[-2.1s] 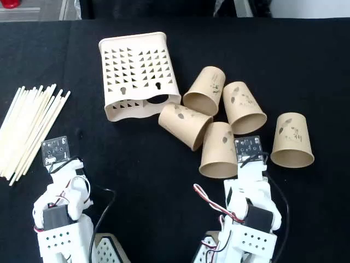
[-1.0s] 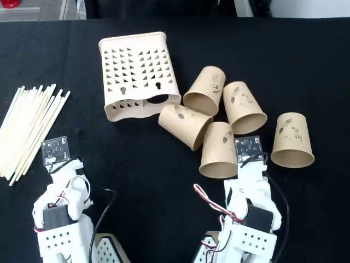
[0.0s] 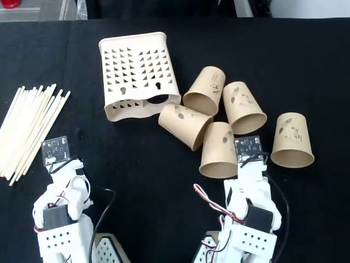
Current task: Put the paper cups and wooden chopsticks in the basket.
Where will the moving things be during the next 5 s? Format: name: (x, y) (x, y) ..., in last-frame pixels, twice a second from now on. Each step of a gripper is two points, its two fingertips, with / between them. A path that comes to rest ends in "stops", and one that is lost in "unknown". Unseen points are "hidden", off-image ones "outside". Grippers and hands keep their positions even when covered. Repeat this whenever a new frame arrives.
beige plastic basket: (139, 77) (139, 77) (139, 77) (139, 77) (139, 77) (139, 77) (139, 77) (134, 71) (127, 69) (124, 79) (122, 93)
left gripper: (61, 164)/(68, 163) (61, 164)/(68, 163) (61, 164)/(68, 163) (60, 164)/(67, 163) (59, 154)/(70, 152) (83, 113)/(107, 113) (90, 108)/(114, 109) (95, 97)/(108, 96) (84, 82)/(95, 81) (77, 79)/(90, 78) (75, 87)/(94, 84)
right gripper: (242, 163)/(248, 163) (242, 163)/(248, 163) (227, 145)/(233, 143) (214, 128)/(220, 125) (216, 116)/(222, 114) (231, 112)/(237, 110) (231, 113)/(236, 112) (230, 114)/(236, 113) (233, 115)/(239, 114) (235, 117)/(241, 115) (234, 119)/(241, 116)

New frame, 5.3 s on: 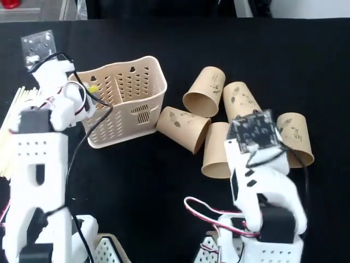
beige plastic basket: (120, 102) (113, 103) stops
brown paper cup: (221, 150) (221, 150) (221, 150) (220, 151) (220, 157) (217, 143) (170, 83) (135, 51) (130, 72) (139, 70) (133, 73)
left gripper: (74, 91)/(97, 88) (50, 94)/(89, 89) (30, 118)/(66, 111) (44, 135)/(76, 130) (54, 148)/(83, 145) (56, 150)/(85, 148) (57, 151)/(86, 150) stops
right gripper: (234, 121)/(241, 116) (236, 160)/(249, 138) (232, 168)/(248, 142) (228, 164)/(236, 144) (228, 160)/(234, 146) (223, 142)/(231, 133) (182, 70)/(190, 66) (147, 38)/(155, 35) (141, 59)/(150, 54) (151, 57)/(160, 53) (140, 66)/(154, 59)

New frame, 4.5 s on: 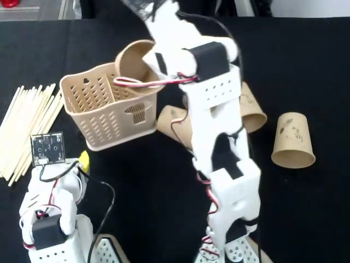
brown paper cup: (139, 70) (133, 73) (130, 85) stops
brown paper cup: (243, 108) (243, 108) (243, 108) (244, 106) (245, 104) (246, 101) (247, 100) (241, 107) (243, 108) (242, 108) (240, 108)
right gripper: (151, 57)/(160, 53) (140, 66)/(154, 59) (150, 39)/(176, 34) (181, 66)/(203, 58) (212, 94)/(229, 83) (242, 121)/(256, 107) (249, 111)/(259, 101) (252, 104)/(260, 99) (244, 112)/(264, 94) (244, 116)/(261, 93) (243, 115)/(256, 96)

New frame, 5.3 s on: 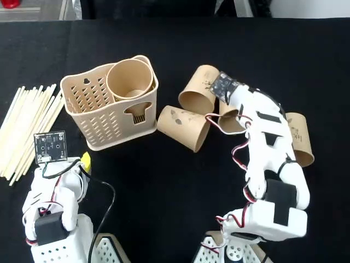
brown paper cup: (236, 108) (247, 106) (169, 89) (134, 84) (141, 79) (135, 72) (133, 76) (131, 80) stops
right gripper: (243, 111)/(252, 102) (255, 100)/(264, 95) (179, 81)/(188, 73) (143, 74)/(151, 67) (149, 69)/(158, 62) (156, 72)/(169, 62) (202, 100)/(217, 82) (248, 127)/(265, 101) (276, 152)/(290, 128) (287, 155)/(299, 135) (293, 144)/(309, 124)

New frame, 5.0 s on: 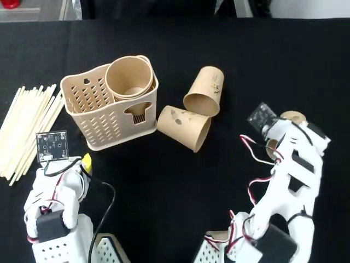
brown paper cup: (289, 137) (251, 109) (215, 90) (179, 83) (143, 76) (119, 76) (119, 72) (121, 69) (129, 78) stops
right gripper: (293, 144)/(309, 124) (261, 107)/(272, 95) (227, 83)/(236, 75) (190, 75)/(201, 68) (153, 68)/(166, 61) (138, 58)/(175, 33) (141, 50)/(185, 21) (162, 60)/(195, 28) (211, 68)/(235, 28) (210, 137)/(229, 107) (203, 136)/(218, 114)

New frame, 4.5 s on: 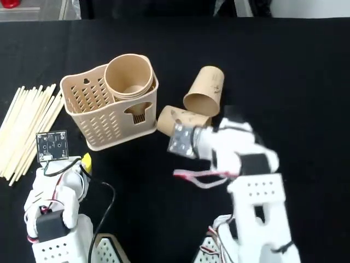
brown paper cup: (185, 127) (184, 125) (184, 123) (183, 130) (182, 150) (182, 157) stops
brown paper cup: (205, 91) (205, 91) (205, 91) (205, 91) (205, 91) (205, 91) (205, 91) (206, 92) (208, 88) (173, 75) (142, 76)
right gripper: (210, 137)/(229, 107) (203, 136)/(218, 114) (197, 135)/(207, 121) (196, 130)/(205, 120) (206, 117)/(216, 109) (203, 113)/(218, 96) (205, 105)/(221, 83) (210, 98)/(223, 84) (218, 87)/(225, 81) (189, 67)/(197, 61) (159, 64)/(167, 57)

